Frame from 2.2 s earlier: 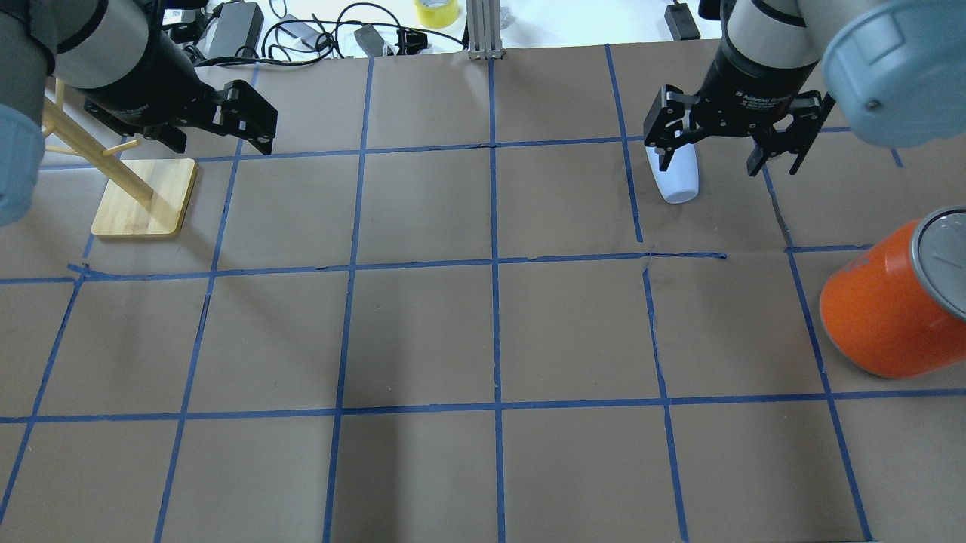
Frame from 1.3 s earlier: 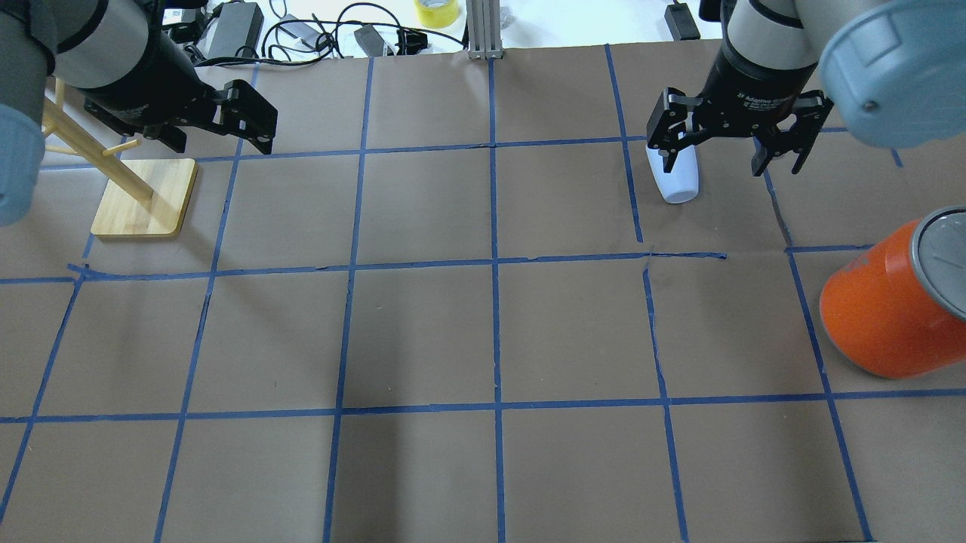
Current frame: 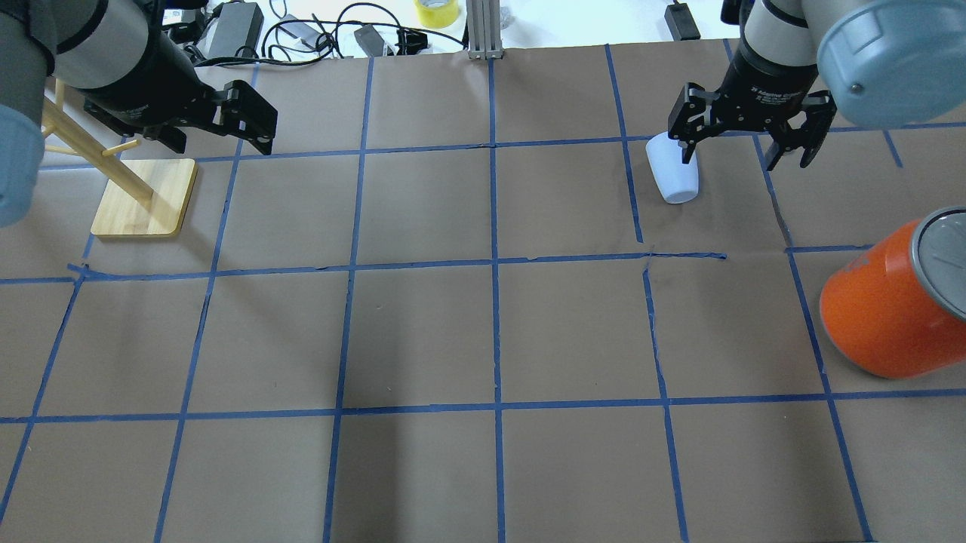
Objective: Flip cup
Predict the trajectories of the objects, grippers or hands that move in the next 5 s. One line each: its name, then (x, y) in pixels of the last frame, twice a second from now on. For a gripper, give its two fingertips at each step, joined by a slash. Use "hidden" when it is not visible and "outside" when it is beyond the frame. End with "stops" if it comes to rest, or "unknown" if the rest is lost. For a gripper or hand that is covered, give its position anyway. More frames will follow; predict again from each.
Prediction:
light blue cup: (673, 167) (673, 167) (673, 167) (673, 167) (673, 167) (661, 154) (571, 154) (497, 173) (464, 198) (432, 222) (433, 226)
robot's right gripper: (688, 157)/(764, 164) (686, 149)/(750, 158) (664, 146)/(719, 146) (652, 155)/(704, 155) (649, 161)/(697, 161) (647, 150)/(689, 146) (540, 138)/(580, 120) (451, 194)/(473, 156) (425, 226)/(425, 182) (430, 245)/(426, 202) (429, 254)/(425, 212)

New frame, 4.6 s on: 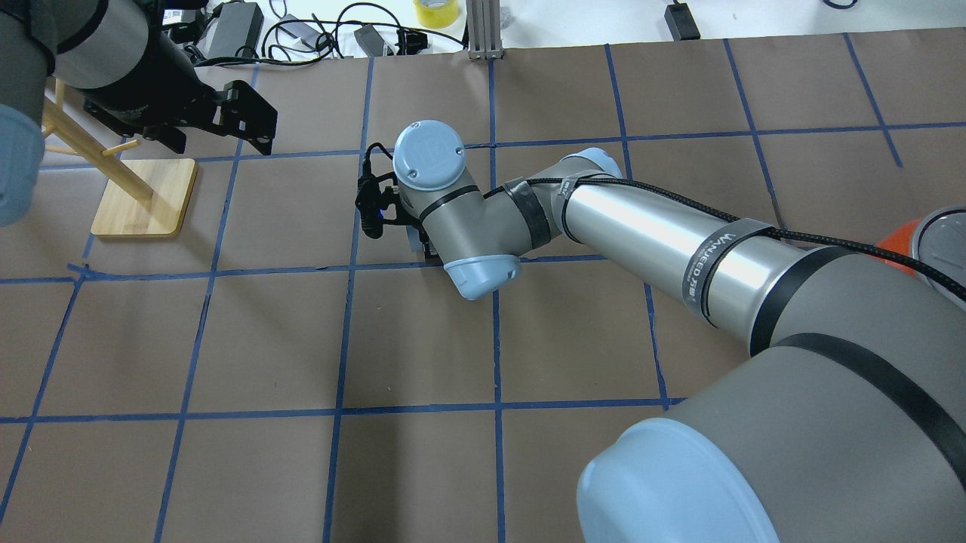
light blue cup: (433, 225) (433, 226) (433, 226) (433, 226) (433, 226) (433, 226) (433, 226) (435, 226) (437, 225) (442, 214) (398, 179)
robot's left gripper: (187, 146)/(266, 147) (187, 146)/(266, 147) (187, 146)/(266, 147) (187, 146)/(266, 147) (190, 148)/(266, 147) (230, 194)/(294, 187) (294, 215)/(345, 205) (361, 221)/(400, 202) (415, 226)/(441, 195) (439, 204)/(443, 196) (405, 163)/(407, 161)
robot's right gripper: (431, 249)/(426, 207) (428, 254)/(424, 212) (425, 253)/(421, 203) (428, 223)/(433, 170) (508, 165)/(539, 121) (623, 124)/(680, 108) (664, 120)/(735, 123) (657, 139)/(729, 146) (660, 147)/(735, 155) (665, 152)/(741, 159) (666, 152)/(743, 159)

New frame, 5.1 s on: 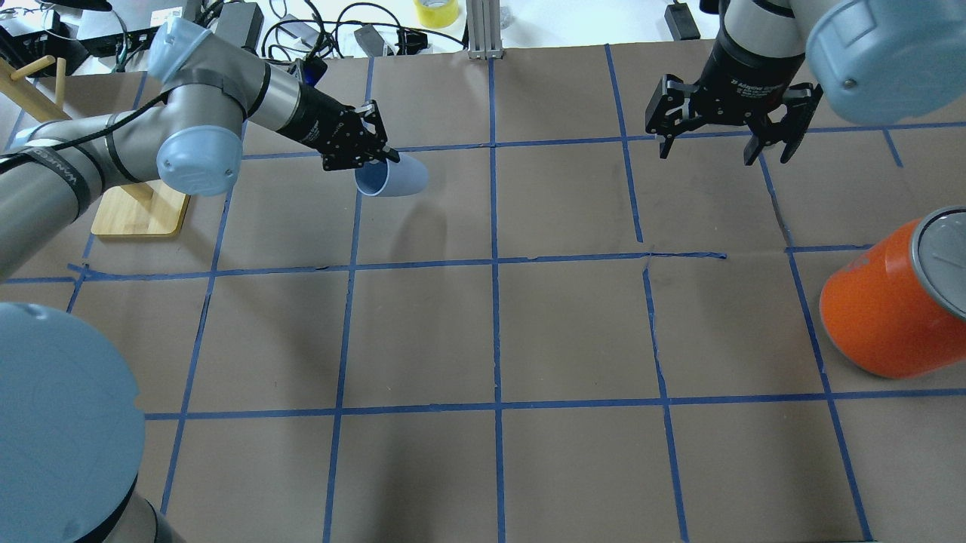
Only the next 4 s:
light blue cup: (391, 175) (298, 166) (271, 169) (271, 171) (276, 171) stops
robot's left gripper: (398, 161)/(399, 159) (315, 160)/(318, 159) (284, 164)/(287, 165) (282, 175)/(286, 176) (251, 153)/(295, 159) (202, 122)/(267, 131) (164, 140)/(243, 143) (183, 173)/(264, 170) (191, 166)/(271, 163)

